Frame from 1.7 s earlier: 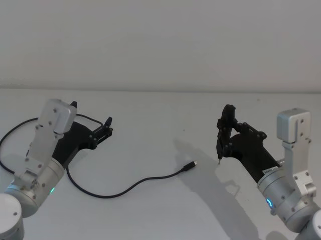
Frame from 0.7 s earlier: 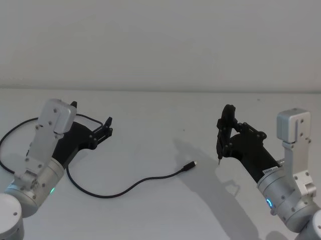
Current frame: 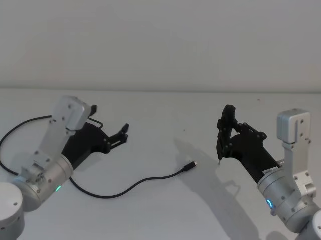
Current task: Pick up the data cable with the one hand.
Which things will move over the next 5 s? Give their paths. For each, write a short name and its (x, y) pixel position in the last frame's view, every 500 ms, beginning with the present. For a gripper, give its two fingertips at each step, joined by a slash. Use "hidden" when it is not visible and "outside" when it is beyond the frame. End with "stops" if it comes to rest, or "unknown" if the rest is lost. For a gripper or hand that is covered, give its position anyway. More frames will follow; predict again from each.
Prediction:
robot's left gripper: (97, 107)/(127, 126) (118, 122)/(143, 145) (133, 146)/(151, 171) (140, 156)/(155, 181) (143, 162)/(158, 186) (145, 166)/(160, 190) (147, 169)/(160, 190) (150, 175)/(157, 185) (151, 179)/(152, 180) (151, 179)/(152, 180) (156, 170)/(157, 171)
robot's right gripper: (220, 121)/(229, 118) (220, 121)/(229, 118) (220, 121)/(229, 118) (220, 121)/(229, 118) (220, 121)/(229, 118) (220, 121)/(229, 118) (220, 121)/(229, 118) (220, 121)/(229, 118) (220, 121)/(229, 118) (220, 121)/(229, 118) (221, 115)/(230, 112)

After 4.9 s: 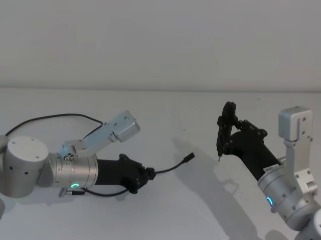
black data cable: (89, 157) (95, 155) (100, 152) (106, 150) stops
small black brush: (225, 127) (226, 115) (228, 104) (229, 92) (229, 92) (228, 92) (229, 92) (231, 91) (229, 92) (227, 94) (225, 94)
robot's left gripper: (154, 173)/(155, 175) (162, 158)/(163, 160) (165, 153)/(166, 155) stops
robot's right gripper: (220, 118)/(230, 116) (224, 96)/(234, 93) (226, 82)/(236, 80) (225, 79)/(235, 77) (225, 79)/(235, 77) (225, 78)/(235, 76) (225, 78)/(235, 76) (227, 77)/(237, 75) (226, 78)/(236, 76) (223, 80)/(233, 78) (222, 80)/(232, 78)

